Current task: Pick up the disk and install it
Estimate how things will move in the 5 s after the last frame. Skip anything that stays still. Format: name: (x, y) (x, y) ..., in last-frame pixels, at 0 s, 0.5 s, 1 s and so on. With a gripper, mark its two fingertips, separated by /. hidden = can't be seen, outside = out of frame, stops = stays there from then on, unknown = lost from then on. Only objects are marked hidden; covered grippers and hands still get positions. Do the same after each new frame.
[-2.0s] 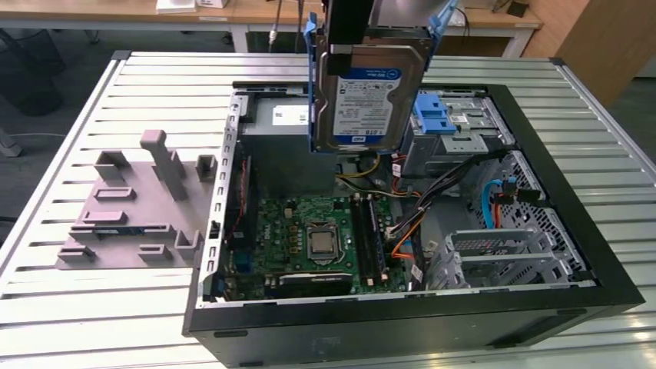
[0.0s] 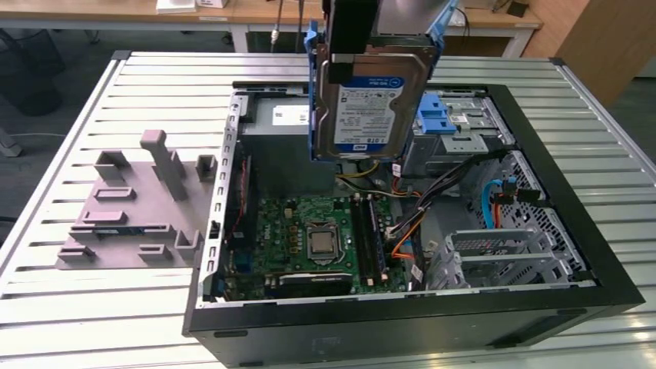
hard disk in blue caddy: (370, 99) (373, 102) (377, 104) (379, 107) (382, 113) (384, 119) (387, 123) (391, 125) (395, 128) (399, 131) (403, 135)
black robot gripper: (340, 81)/(339, 67) (344, 84)/(343, 69) (348, 86)/(346, 71) (350, 90)/(348, 75) (351, 97)/(349, 81) (352, 104)/(350, 88) (355, 108)/(353, 93) (360, 111)/(357, 96) (364, 114)/(361, 99) (368, 117)/(365, 102) (372, 122)/(369, 107)

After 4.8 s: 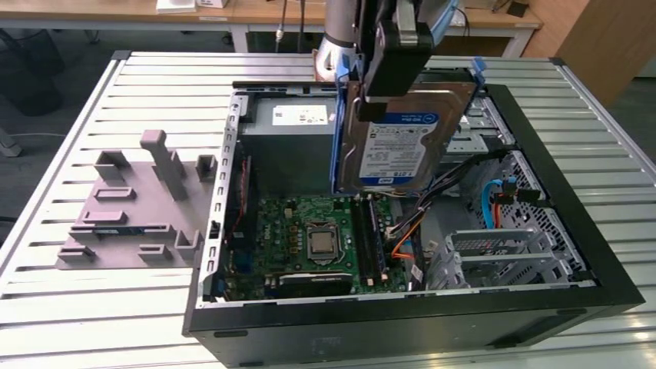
hard disk in blue caddy: (402, 132) (407, 138) (415, 141) (423, 144) (429, 150) (433, 159) (439, 164) (444, 168) (449, 171) (454, 175) (459, 179)
black robot gripper: (371, 119)/(368, 104) (377, 125)/(374, 109) (386, 129)/(382, 113) (396, 132)/(392, 117) (402, 139)/(398, 124) (405, 150)/(401, 133) (412, 156)/(407, 139) (418, 160)/(413, 144) (423, 164)/(418, 147) (428, 168)/(423, 151) (435, 172)/(429, 156)

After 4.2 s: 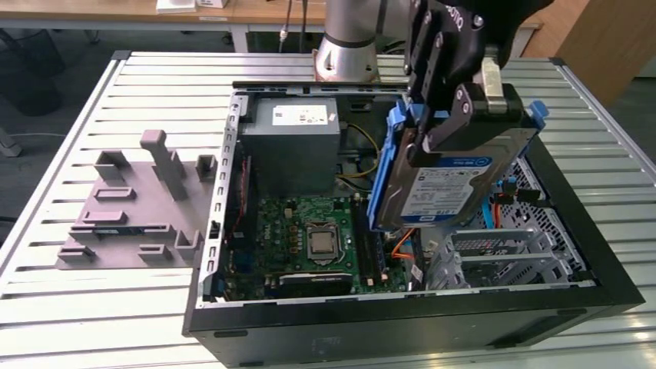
hard disk in blue caddy: (451, 172) (456, 177) (462, 181) (473, 183) (482, 184) (488, 186) (492, 186) (500, 188) (512, 188) (521, 188) (528, 188)
black robot gripper: (424, 165)/(419, 149) (431, 170)/(426, 153) (438, 174)/(433, 157) (451, 177)/(445, 160) (460, 178)/(454, 162) (467, 179)/(461, 163) (472, 181)/(465, 164) (480, 182)/(473, 166) (494, 182)/(487, 166) (504, 182)/(497, 166) (512, 182)/(504, 166)

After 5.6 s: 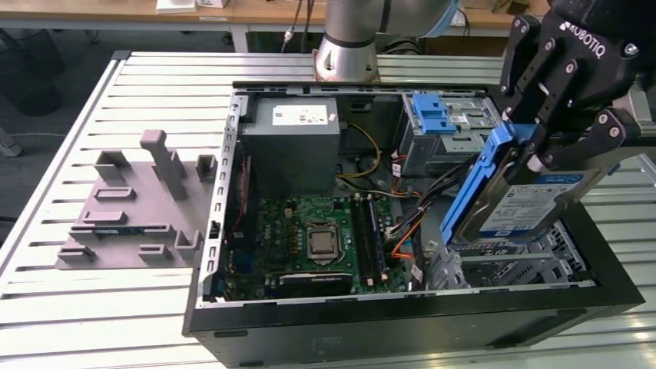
hard disk in blue caddy: (536, 188) (540, 188) (543, 188) (545, 189) (547, 190) (548, 192) (548, 193) (548, 194) (547, 195) stops
black robot gripper: (522, 182)/(514, 166) (527, 182)/(519, 166) (530, 182)/(522, 166) (533, 184)/(524, 168) (535, 186)/(527, 170) (536, 188)/(528, 171) (537, 189)/(529, 173) (537, 191)/(528, 174) (536, 192)/(528, 176) stops

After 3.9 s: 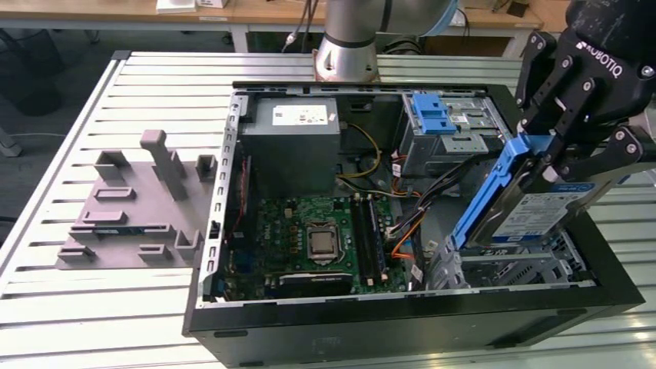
hard disk in blue caddy: (547, 195) (546, 197) (544, 198) (543, 200) (541, 203) (538, 205) (535, 207) (533, 209) (530, 212) (528, 214) (526, 216)
black robot gripper: (536, 192)/(528, 175) (535, 193)/(527, 177) (534, 195)/(526, 179) (532, 197)/(524, 181) (530, 200)/(522, 184) (527, 203)/(519, 186) (525, 205)/(517, 188) (523, 207)/(515, 191) (521, 210)/(513, 193) (519, 212)/(511, 196) (517, 215)/(508, 199)

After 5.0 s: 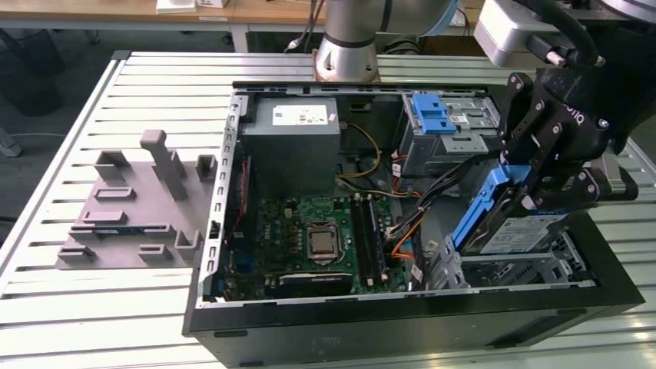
hard disk in blue caddy: (526, 216) (524, 219) (523, 221) (521, 223) (518, 226) (516, 229) (513, 231) (511, 234) (510, 235) (507, 238) (492, 257)
black robot gripper: (517, 215)/(508, 199) (514, 217)/(506, 201) (512, 220)/(505, 204) (510, 222)/(503, 207) (507, 225)/(500, 210) (504, 229)/(497, 213) (502, 232)/(495, 217) (500, 235)/(493, 219) (499, 236)/(492, 221) (500, 238)/(491, 219) (501, 244)/(486, 210)

